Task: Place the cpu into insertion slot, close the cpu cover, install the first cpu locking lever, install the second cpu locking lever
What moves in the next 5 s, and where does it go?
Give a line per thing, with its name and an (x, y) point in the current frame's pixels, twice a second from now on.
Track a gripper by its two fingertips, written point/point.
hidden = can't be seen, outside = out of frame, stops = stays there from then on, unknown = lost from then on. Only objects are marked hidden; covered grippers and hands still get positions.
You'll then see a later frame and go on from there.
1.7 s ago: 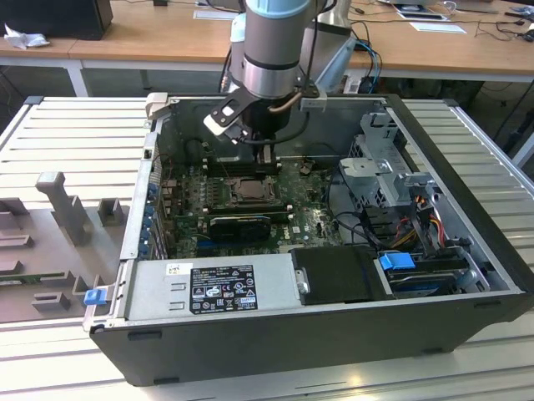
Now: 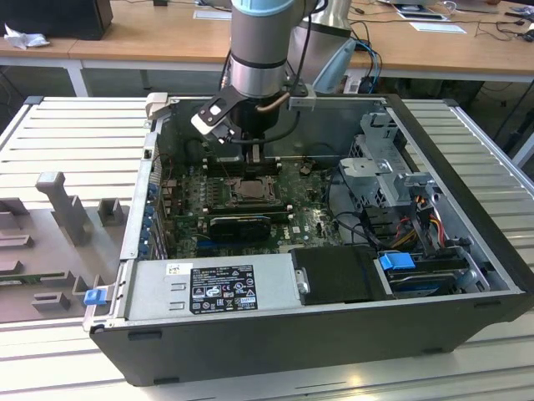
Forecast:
gripper: (249, 179)/(249, 178) (250, 176)/(250, 176) (250, 165)/(250, 165) (250, 159)/(250, 159) stops

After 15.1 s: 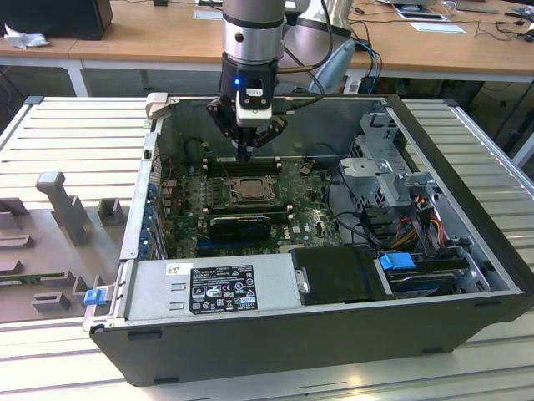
gripper: (244, 161)/(244, 161) (242, 161)/(241, 161) (242, 161)/(241, 161) (242, 162)/(241, 162) (242, 162)/(241, 162) (239, 163)/(238, 163) (230, 164)/(229, 164) (226, 165)/(226, 165) (214, 166)/(214, 166) (210, 164)/(209, 164) (210, 159)/(210, 159)

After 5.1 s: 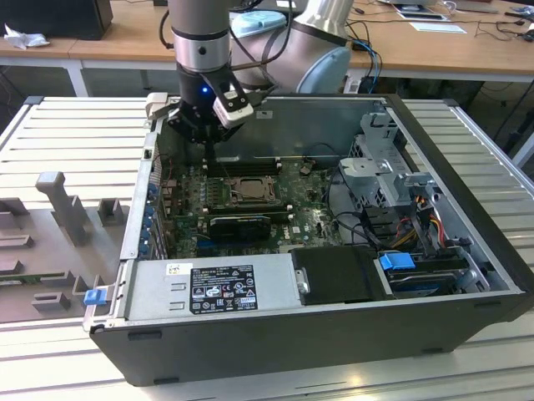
metal cpu locking lever: (220, 161) (235, 165) (244, 168) (247, 170) stops
gripper: (211, 159)/(211, 159) (226, 158)/(226, 158) (241, 158)/(240, 158) (241, 159)/(241, 159) (245, 163)/(244, 163) (247, 165)/(246, 165) (250, 165)/(249, 165) (251, 167)/(251, 167) (253, 168)/(253, 168) stops

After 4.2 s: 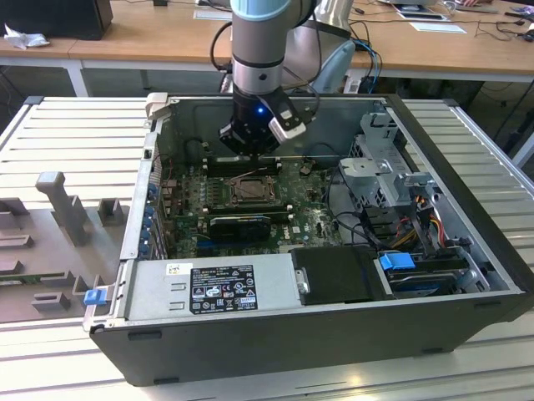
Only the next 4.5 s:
gripper: (253, 169)/(253, 169) (255, 169)/(255, 169) (257, 171)/(257, 171) (258, 172)/(257, 172) (258, 173)/(258, 173) (258, 173)/(258, 173) (258, 174)/(258, 174) stops

